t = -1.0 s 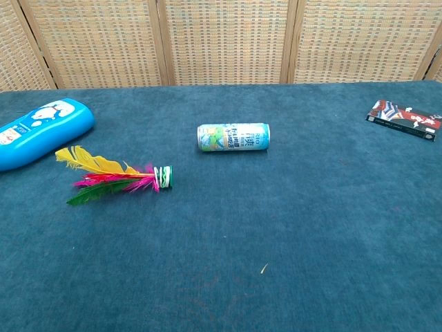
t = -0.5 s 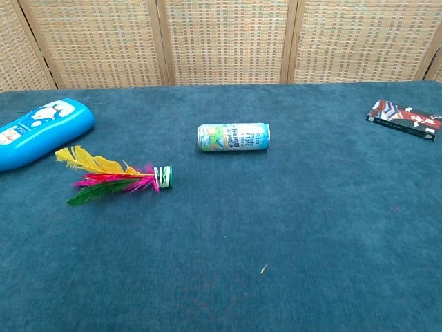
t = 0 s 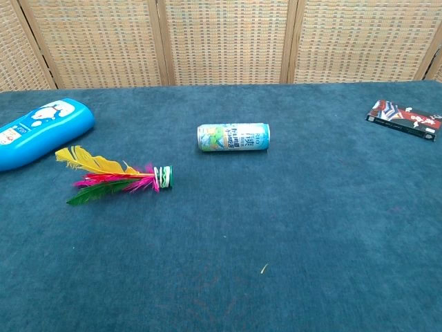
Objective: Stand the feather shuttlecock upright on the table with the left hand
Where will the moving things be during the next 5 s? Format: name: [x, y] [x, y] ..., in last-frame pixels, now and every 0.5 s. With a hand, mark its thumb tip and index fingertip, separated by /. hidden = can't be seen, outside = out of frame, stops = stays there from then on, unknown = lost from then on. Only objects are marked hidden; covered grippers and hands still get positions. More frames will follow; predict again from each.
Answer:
colorful feather shuttlecock: [115, 177] [115, 177] [115, 177] [115, 177] [115, 177] [114, 177] [112, 170] [67, 133] [77, 121] [53, 146] [81, 137]
left robot hand: outside outside [32, 149]/[50, 124] [56, 163]/[71, 146] [71, 163]/[81, 151] [74, 160]/[77, 152] [73, 147]/[75, 141] [51, 96]/[55, 93] [53, 80]/[57, 78] [62, 90]/[66, 89] [63, 89]/[67, 88]

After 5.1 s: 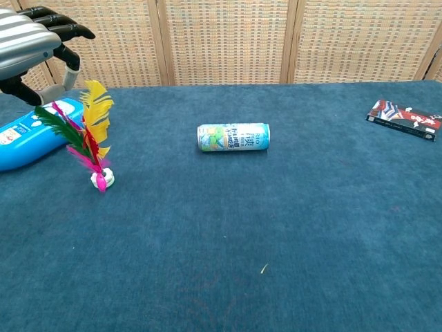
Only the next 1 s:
left robot hand: [64, 89]/[67, 88] [49, 75]/[62, 35] outside

